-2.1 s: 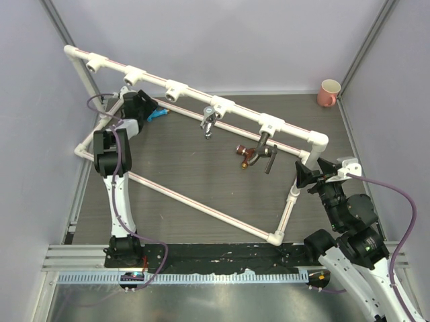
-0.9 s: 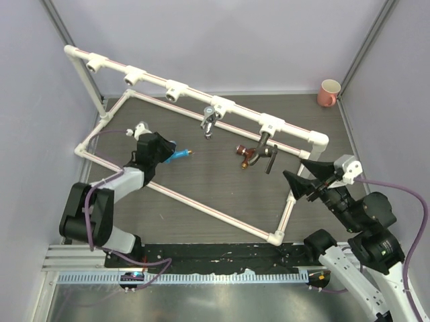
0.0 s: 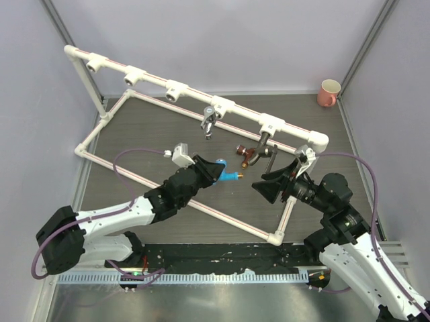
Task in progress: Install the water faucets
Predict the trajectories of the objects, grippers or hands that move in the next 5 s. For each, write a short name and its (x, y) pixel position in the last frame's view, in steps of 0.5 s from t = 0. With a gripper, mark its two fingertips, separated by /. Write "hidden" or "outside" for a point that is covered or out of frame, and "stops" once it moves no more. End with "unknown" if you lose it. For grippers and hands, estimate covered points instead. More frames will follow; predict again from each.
blue plastic faucet: (225, 173) (238, 170) (244, 172) (245, 172) (245, 172) (244, 172) (243, 172) (243, 172) (236, 178) (201, 168) (173, 147)
robot's left gripper: (217, 165)/(221, 163) (231, 163)/(235, 161) (238, 163)/(242, 162) (235, 163)/(244, 161) (204, 154)/(215, 156) (231, 172)/(234, 175) (242, 172)/(242, 175) (243, 173)/(243, 174) (237, 179)/(237, 180) (196, 169)/(198, 171) (169, 149)/(173, 150)
robot's right gripper: (253, 183)/(262, 175) (251, 179)/(260, 175) (251, 176)/(257, 173) (253, 175)/(257, 173) (255, 175)/(259, 173) (255, 176)/(259, 172) (254, 176)/(257, 172) (254, 176)/(257, 172) (252, 181)/(256, 175) (264, 173)/(279, 162) (285, 162)/(305, 150)

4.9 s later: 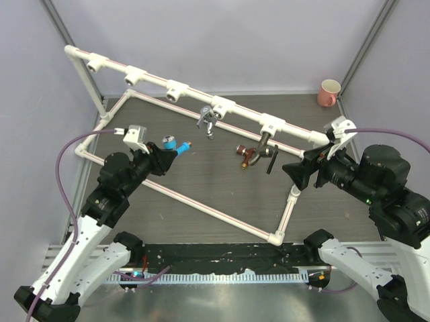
blue plastic faucet: (174, 148) (162, 138) (159, 123) (158, 113) (154, 113) (151, 113) (153, 107) (155, 107) (155, 106) stops
robot's left gripper: (171, 151)/(175, 151) (159, 141)/(162, 141) (151, 123)/(156, 123) (156, 114)/(160, 115) (149, 122)/(154, 123) (150, 114)/(154, 115) (150, 110)/(154, 111) (151, 109)/(156, 110) (154, 109)/(159, 110) stops
robot's right gripper: (284, 165)/(303, 152) (265, 110)/(286, 98) (239, 111)/(252, 96) (242, 120)/(247, 112) stops

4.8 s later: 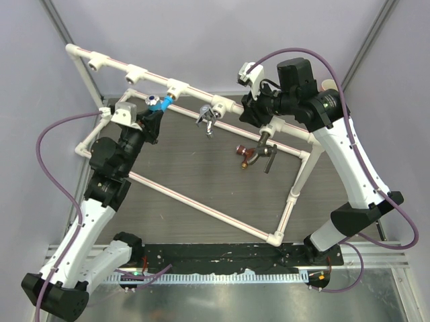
blue plastic faucet: (158, 106) (161, 106) (164, 108) (165, 110) stops
robot's left gripper: (155, 109)/(160, 110) (157, 109)/(162, 112) (162, 112)/(167, 115) (163, 114)/(168, 117) (165, 116)/(168, 119) (165, 117)/(167, 120) (165, 117)/(167, 122) (163, 117)/(170, 130) (163, 118)/(176, 134) (159, 121)/(180, 139) (128, 124)/(162, 130)

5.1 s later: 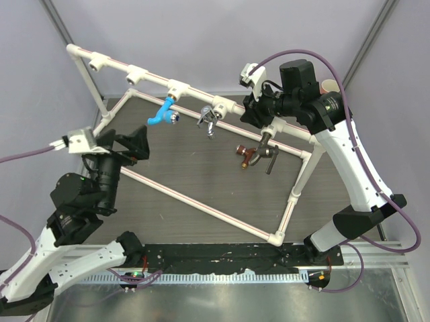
robot's left gripper: (117, 128)/(146, 125) (137, 129)/(153, 115) (153, 124)/(157, 106) (160, 122)/(162, 105) (161, 115)/(161, 110) (161, 112)/(163, 108) (161, 113)/(171, 112) (160, 115)/(175, 119) (156, 117)/(176, 131) (139, 127)/(171, 134) (130, 136)/(151, 126)

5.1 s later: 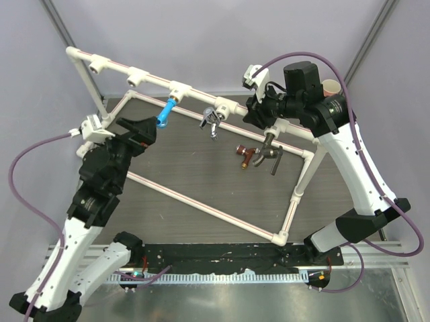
robot's left gripper: (136, 129)/(153, 117) (141, 129)/(150, 114) (138, 119)/(162, 117) (151, 118)/(171, 125) (157, 117)/(168, 123) (153, 114)/(162, 121) (145, 114)/(166, 132) (127, 128)/(157, 129) (133, 130)/(144, 113) (154, 125)/(156, 107) (157, 114)/(157, 108)

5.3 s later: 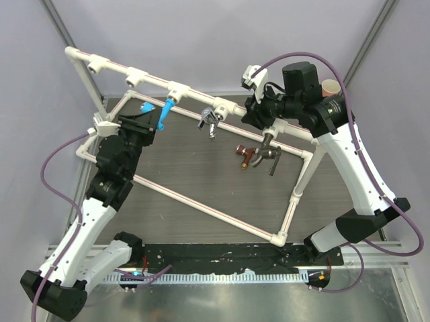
blue plastic faucet: (159, 111) (160, 109) (163, 110) (165, 111) (164, 111) (165, 112) stops
robot's left gripper: (156, 113)/(157, 109) (158, 111)/(165, 110) (163, 117)/(169, 121) (159, 118)/(178, 133) (143, 114)/(169, 120) (133, 101)/(149, 99) (156, 104)/(176, 106) (146, 110)/(173, 111) (150, 124)/(170, 114) (166, 122)/(175, 113) (166, 120)/(173, 117)

